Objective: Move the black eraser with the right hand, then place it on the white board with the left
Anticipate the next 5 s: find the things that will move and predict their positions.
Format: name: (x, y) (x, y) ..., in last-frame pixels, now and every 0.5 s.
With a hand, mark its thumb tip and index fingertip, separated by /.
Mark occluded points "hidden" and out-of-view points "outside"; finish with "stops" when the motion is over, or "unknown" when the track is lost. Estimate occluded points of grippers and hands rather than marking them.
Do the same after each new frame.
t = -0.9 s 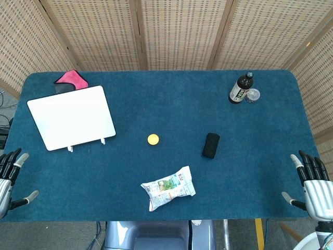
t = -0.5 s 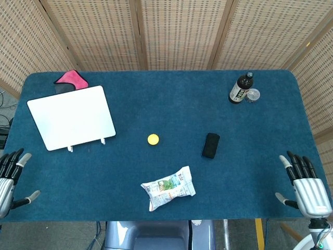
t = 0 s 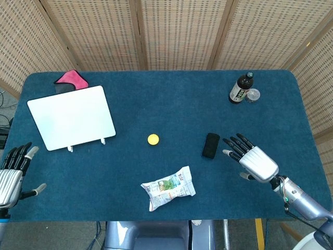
black eraser: (211, 146) (211, 146) (211, 145) (210, 144) (196, 141) (159, 149) (135, 153) (142, 160) stops
left robot hand: (45, 185)/(37, 148) (47, 177)/(39, 141) (47, 175)/(38, 139) (46, 175)/(37, 138) (46, 174)/(37, 138) (45, 174)/(36, 138) (42, 174)/(31, 137) (42, 174)/(32, 137) (44, 174)/(35, 137) (56, 173)/(59, 139) (87, 170)/(107, 150)
right robot hand: (241, 174)/(224, 151) (225, 159)/(203, 145) (209, 153)/(193, 145) (207, 150)/(194, 143) (195, 148)/(183, 142) (158, 159)/(145, 156) (129, 164)/(116, 161) (130, 165)/(110, 157) (147, 139)/(130, 121) (241, 127)/(235, 93) (289, 154)/(305, 117)

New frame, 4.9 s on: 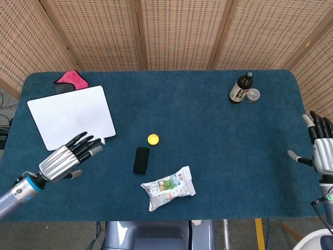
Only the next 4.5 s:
black eraser: (142, 160) (142, 160) (142, 160) (142, 160) (122, 142) (91, 116) (72, 111) (69, 111) stops
left robot hand: (81, 172)/(101, 148) (108, 164)/(127, 159) (129, 166)/(147, 164) (140, 166)/(153, 167) (122, 151)/(133, 150) (92, 129)/(103, 123) (77, 123)/(86, 115) (81, 121)/(94, 106) (73, 132)/(92, 114) (67, 154)/(62, 117)
right robot hand: (289, 152)/(304, 116) (290, 160)/(310, 124) (289, 160)/(308, 124) (290, 159)/(309, 123) (288, 161)/(307, 124) (284, 163)/(301, 126) (280, 164)/(295, 127) (279, 165)/(294, 128) (278, 167)/(291, 129) (277, 170)/(290, 133)

